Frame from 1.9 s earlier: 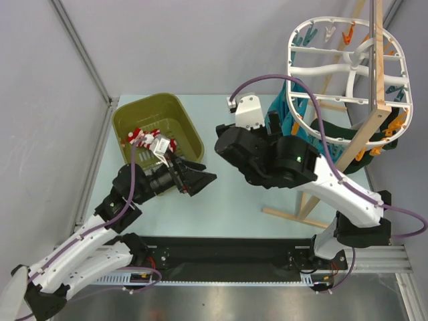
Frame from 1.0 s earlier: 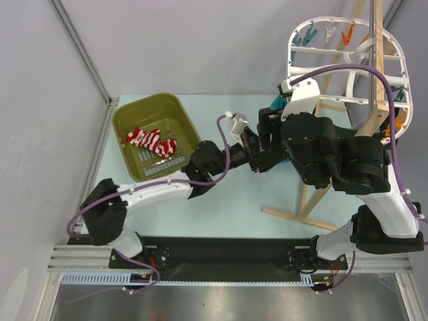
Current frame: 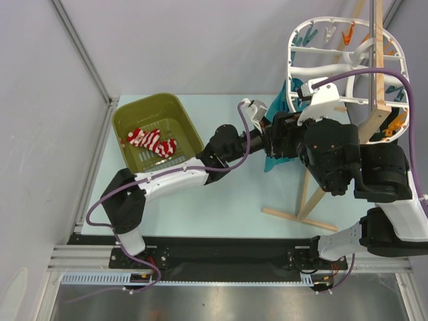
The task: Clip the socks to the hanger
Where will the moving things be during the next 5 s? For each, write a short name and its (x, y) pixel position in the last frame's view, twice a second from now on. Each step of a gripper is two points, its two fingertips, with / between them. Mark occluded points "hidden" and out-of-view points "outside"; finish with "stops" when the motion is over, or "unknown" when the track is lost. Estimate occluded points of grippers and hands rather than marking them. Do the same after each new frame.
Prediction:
robot's left gripper: (294, 132)/(301, 140) (302, 131)/(305, 136) (291, 137)/(291, 137) (289, 138)/(289, 138) (278, 132)/(292, 142) (290, 150)/(300, 163) (312, 135)/(325, 152) (304, 142)/(314, 154) (305, 138)/(317, 151) (311, 140)/(313, 143) (300, 144)/(301, 145)
robot's right gripper: (268, 127)/(293, 122) (268, 129)/(293, 125) (274, 127)/(296, 130) (281, 123)/(300, 131) (287, 123)/(305, 132) (288, 129)/(307, 134) (291, 126)/(311, 129) (293, 127)/(312, 130) (293, 128)/(313, 131) (295, 127)/(315, 130) (291, 133)/(309, 137)

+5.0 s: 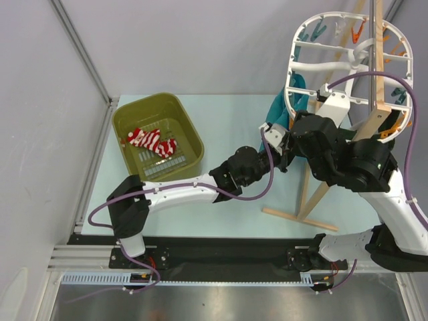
robot's left gripper: (301, 144)/(302, 145) (294, 144)/(296, 145) (293, 143)/(295, 144) (291, 143)/(297, 147) (291, 139)/(298, 149) (300, 147)/(303, 155) (303, 143)/(304, 145) (300, 142)/(302, 144) (297, 141)/(300, 143) (288, 138)/(301, 149) (193, 115)/(204, 116)
robot's right gripper: (291, 132)/(310, 136) (298, 135)/(311, 140) (297, 131)/(309, 136) (301, 131)/(304, 132) (305, 133)/(308, 134) (304, 133)/(308, 135) (304, 134)/(307, 135) (296, 129)/(309, 135) (294, 128)/(306, 133) (300, 129)/(301, 129) (305, 132)/(305, 132)

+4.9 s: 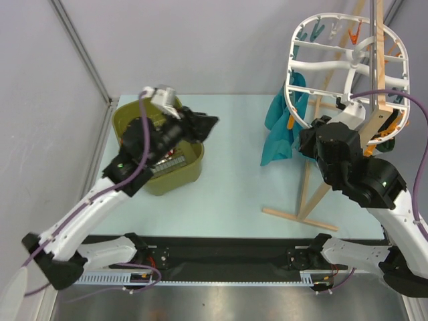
red and white striped sock: (152, 142) (152, 142) (152, 142) (153, 142) (154, 143) (162, 144) (173, 144) (175, 144) (175, 144) (175, 144) (169, 132)
red and white striped sock: (154, 144) (154, 144) (154, 144) (156, 144) (157, 145) (166, 147) (179, 149) stops
white clip hanger: (348, 76) (346, 75) (345, 74) (344, 74) (343, 74) (342, 73) (341, 72) stops
robot's left gripper: (208, 115)/(218, 118) (153, 132)/(165, 127) (150, 141)/(158, 138) (155, 134)/(166, 131) (152, 141)/(156, 140) (171, 134)/(171, 134) (153, 134)/(167, 129) (155, 129)/(163, 124) (155, 137)/(163, 132) (159, 135)/(159, 135) (156, 114)/(156, 114)
robot's right gripper: (305, 132)/(305, 132) (299, 132)/(300, 132) (296, 132)/(297, 132) (295, 132)/(295, 132) (293, 132)/(294, 132) (293, 131)/(293, 132) (291, 132)/(291, 132) stops

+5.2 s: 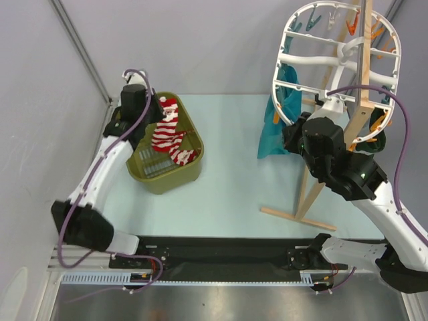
red and white striped sock: (166, 126) (213, 154) (240, 176) (252, 169) (253, 173) (252, 166) (253, 170) (250, 170) (288, 148) (270, 156) (283, 150)
white clip hanger: (338, 70) (323, 68) (306, 67) (296, 69) (294, 69) (294, 69) (294, 70) (302, 71) stops
wooden stand: (331, 119) (323, 116) (314, 112) (309, 110) stops
robot's left gripper: (162, 109)/(162, 109) (207, 146)/(207, 146) (246, 163)/(246, 163) (254, 153)/(254, 153) (255, 155)/(255, 155) (251, 152)/(251, 152) (253, 152)/(253, 152) (252, 148)/(254, 152) (242, 155)/(248, 162) (268, 169)/(271, 171) (293, 164)/(298, 168)
robot's right gripper: (286, 130)/(286, 130) (281, 129)/(281, 129) (272, 133)/(272, 133) (270, 135)/(270, 135) (270, 136)/(270, 136) (270, 136)/(271, 136) (270, 136)/(271, 136) (262, 140)/(276, 139) (261, 140)/(277, 139) (247, 124)/(262, 123) (263, 124)/(276, 122)

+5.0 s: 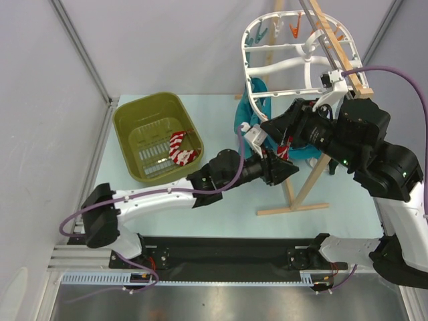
red and white striped sock: (283, 150) (279, 147) (269, 140) (260, 135) (256, 151) (279, 164) (285, 150) (260, 143) (266, 146) (274, 143) (278, 145)
robot's left gripper: (293, 164)/(298, 168) (287, 150)/(297, 153) (268, 130)/(279, 132) (255, 123)/(265, 126) (261, 139)/(268, 144) (273, 154)/(281, 160) (252, 153)/(258, 158) (274, 157)/(283, 162) (281, 142)/(293, 146) (291, 141)/(301, 145) (302, 140)/(307, 143)
robot's right gripper: (263, 124)/(276, 122) (280, 132)/(293, 130) (277, 137)/(291, 135) (280, 136)/(294, 134) (282, 137)/(297, 136) (278, 139)/(294, 138) (258, 129)/(273, 128) (243, 109)/(258, 108) (243, 110)/(257, 108) (256, 104)/(269, 103) (260, 107)/(273, 106)

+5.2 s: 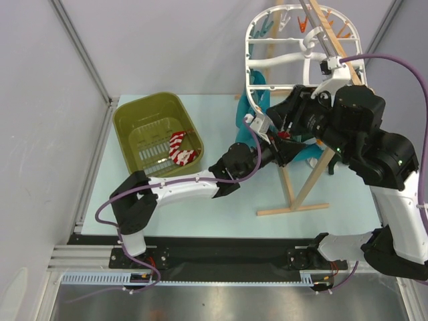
red and white striped sock: (278, 146) (267, 150) (272, 149) (272, 151) (271, 151) (263, 142) (264, 141) (266, 140) (266, 145) (264, 152) (263, 155)
white clip hanger: (305, 66) (305, 68) (304, 70) (304, 70) (304, 71) (304, 70) (302, 72) (301, 74) (302, 73) stops
robot's left gripper: (302, 142)/(304, 143) (293, 140)/(295, 141) (286, 144)/(289, 145) (285, 143)/(288, 144) (286, 145)/(289, 146) (271, 145)/(281, 152) (275, 148)/(281, 153) (286, 149)/(289, 152) (288, 147)/(288, 147) (285, 147)/(286, 148) (284, 145)/(285, 145)
robot's right gripper: (269, 109)/(282, 109) (287, 134)/(299, 134) (284, 130)/(297, 132) (284, 133)/(296, 135) (287, 134)/(290, 135) (283, 134)/(287, 135) (284, 134)/(287, 134) (282, 135)/(286, 135) (279, 134)/(290, 135) (278, 133)/(292, 134) (280, 135)/(296, 137)

